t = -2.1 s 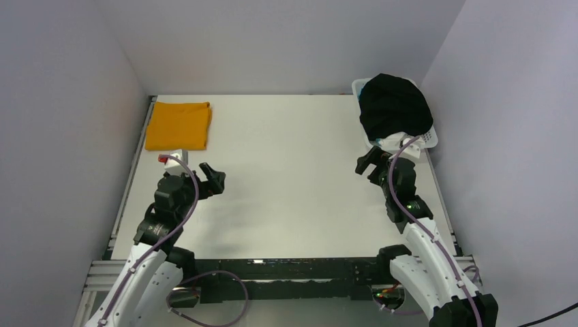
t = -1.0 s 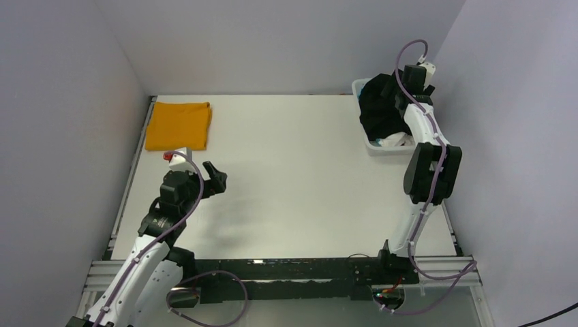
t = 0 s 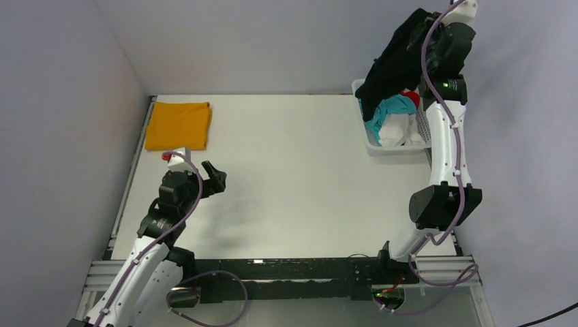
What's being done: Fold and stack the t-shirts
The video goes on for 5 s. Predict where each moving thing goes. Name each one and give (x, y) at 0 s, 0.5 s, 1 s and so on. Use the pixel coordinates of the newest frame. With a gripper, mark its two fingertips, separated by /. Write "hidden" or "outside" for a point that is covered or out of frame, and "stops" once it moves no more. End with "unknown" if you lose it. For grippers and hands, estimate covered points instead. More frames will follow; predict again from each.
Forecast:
black t-shirt: (399, 60) (297, 70) (290, 150) (297, 176) (297, 176) (297, 176) (297, 175) (295, 172) (295, 171) (296, 169) (291, 159)
robot's left gripper: (201, 179)/(224, 173) (198, 180)/(221, 173) (194, 190)/(216, 180) (244, 210)/(262, 211) (277, 218)/(299, 229) (271, 219)/(285, 225) (271, 215)/(271, 215) (255, 191)/(255, 191) (253, 194)/(253, 194) (248, 192)/(248, 192) (223, 145)/(223, 145)
robot's right gripper: (413, 27)/(414, 27) (312, 26)/(313, 26) (315, 124)/(336, 125) (336, 139)/(361, 144) (340, 164)/(364, 171) (340, 167)/(365, 174) (329, 181)/(353, 185) (299, 219)/(320, 212) (294, 204)/(314, 197) (322, 195)/(323, 195) (337, 146)/(338, 146)

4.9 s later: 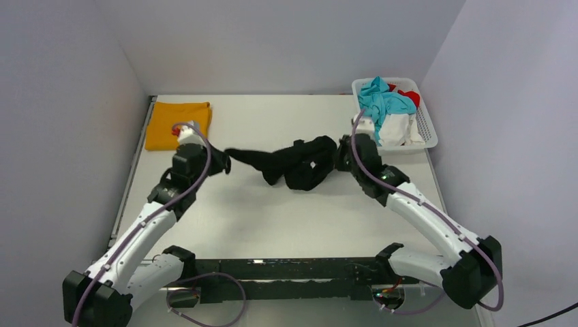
black t-shirt: (294, 162) (271, 141) (275, 129) (279, 152) (284, 183) (285, 191) (285, 191) (284, 188) (278, 179) (279, 145) (313, 160)
robot's left gripper: (226, 154)/(226, 154) (158, 97)/(158, 97) (127, 107)/(127, 107) (100, 118)/(100, 118) (198, 164)/(198, 164) (204, 167)/(204, 167) (207, 171)/(207, 171) (207, 171)/(207, 171) (198, 147)/(198, 147) (156, 120)/(156, 120) (91, 141)/(91, 141)
robot's right gripper: (336, 154)/(337, 154) (378, 89)/(379, 89) (403, 81)/(404, 81) (434, 83)/(436, 84) (340, 136)/(362, 135) (306, 161)/(332, 155) (284, 250)/(300, 231) (302, 223)/(302, 223) (344, 128)/(345, 128) (395, 79)/(396, 79) (466, 63)/(468, 62)

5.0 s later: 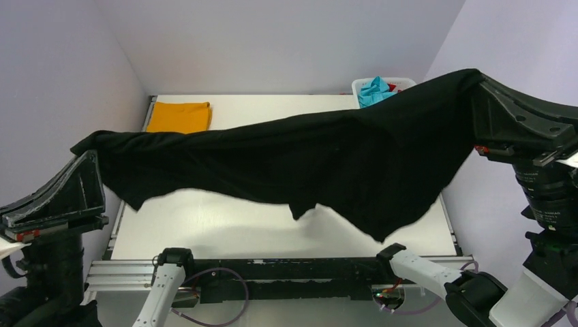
black t-shirt: (316, 157) (279, 189) (285, 201) (286, 199) (286, 197) (286, 193) (286, 192) (286, 192) (287, 189) (288, 185) (288, 184)
robot's left gripper: (90, 143)/(90, 143) (181, 113)/(182, 112) (192, 151)/(213, 138) (219, 149)/(239, 139) (232, 135)/(250, 126) (222, 122)/(239, 111) (237, 125)/(260, 120) (235, 178)/(256, 172) (235, 179)/(256, 172) (237, 177)/(257, 168) (229, 168)/(250, 159)
robot's right gripper: (468, 68)/(469, 67) (352, 48)/(353, 48) (312, 126)/(333, 117) (313, 141)/(337, 140) (311, 169)/(334, 169) (319, 172)/(342, 172) (309, 130)/(332, 131) (297, 117)/(318, 120) (304, 106)/(322, 114) (312, 95)/(327, 106) (306, 106)/(326, 110)

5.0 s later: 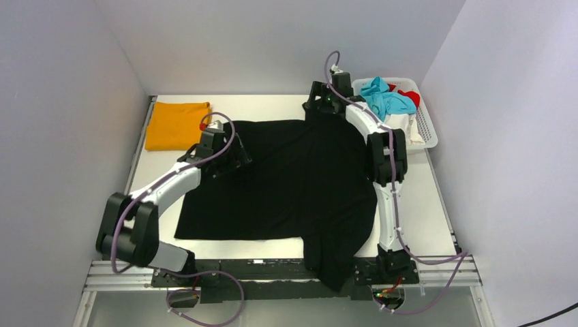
black t-shirt: (288, 184) (288, 184) (291, 172) stops
robot's left gripper: (229, 168)/(250, 159) (222, 190)/(242, 179) (220, 180)/(237, 167) (209, 184)/(228, 170) (191, 224)/(206, 203) (196, 216)/(199, 210) (198, 211)/(198, 211) (198, 214)/(198, 214) (198, 213)/(198, 213) (198, 213)/(198, 213) (195, 224)/(195, 224)
robot's right gripper: (306, 106)/(326, 110) (323, 175)/(347, 178) (331, 162)/(354, 167) (326, 162)/(350, 164) (320, 164)/(345, 165) (321, 163)/(345, 164) (324, 170)/(349, 170) (328, 234)/(352, 232) (332, 251)/(350, 250) (336, 251)/(338, 251) (347, 249)/(348, 249)

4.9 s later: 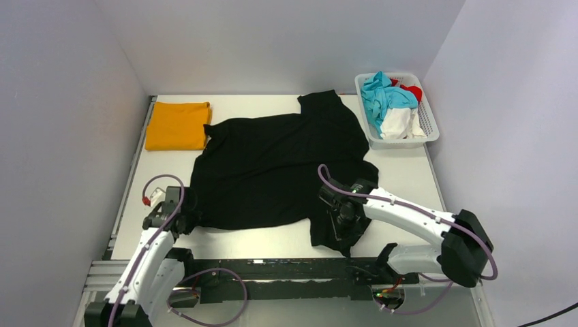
black t-shirt: (291, 172) (291, 178) (291, 174) (290, 165) (289, 160) stops
robot's left gripper: (196, 221)/(196, 221) (199, 232)/(199, 232) (200, 211)/(200, 211) (200, 188)/(200, 188) (199, 178)/(199, 178) (199, 178)/(201, 175) (192, 171)/(209, 153) (218, 174)/(237, 162) (215, 179)/(235, 167) (216, 172)/(236, 161) (222, 172)/(240, 162)
robot's right gripper: (343, 247)/(344, 246) (357, 263)/(358, 262) (350, 222)/(351, 222) (346, 180)/(346, 180) (348, 162)/(349, 162) (346, 151)/(347, 151) (336, 149)/(361, 150) (314, 163)/(336, 168) (305, 154)/(324, 161) (303, 139)/(323, 145) (318, 167)/(339, 174)

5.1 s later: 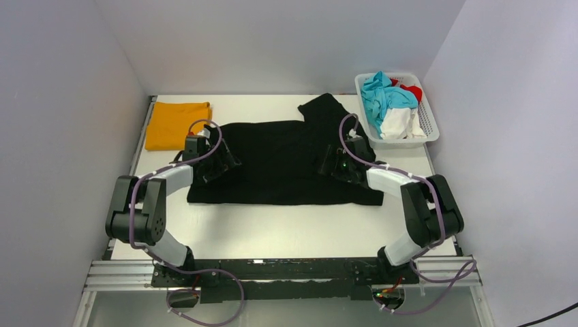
black t-shirt: (288, 160) (291, 180) stops
robot's left gripper: (221, 174)/(240, 163) (221, 200)/(240, 189) (221, 199)/(242, 190) (235, 215)/(258, 210) (216, 202)/(239, 193) (209, 192)/(232, 183) (201, 182)/(223, 170) (195, 156)/(215, 143) (189, 151)/(207, 140) (198, 152)/(210, 145) (209, 150)/(209, 150)
robot's right gripper: (320, 171)/(341, 177) (331, 199)/(353, 206) (332, 199)/(355, 205) (332, 200)/(356, 205) (335, 199)/(359, 204) (311, 189)/(333, 191) (281, 175)/(303, 176) (319, 120)/(343, 127) (325, 160)/(349, 169) (328, 155)/(352, 167) (325, 114)/(349, 126)

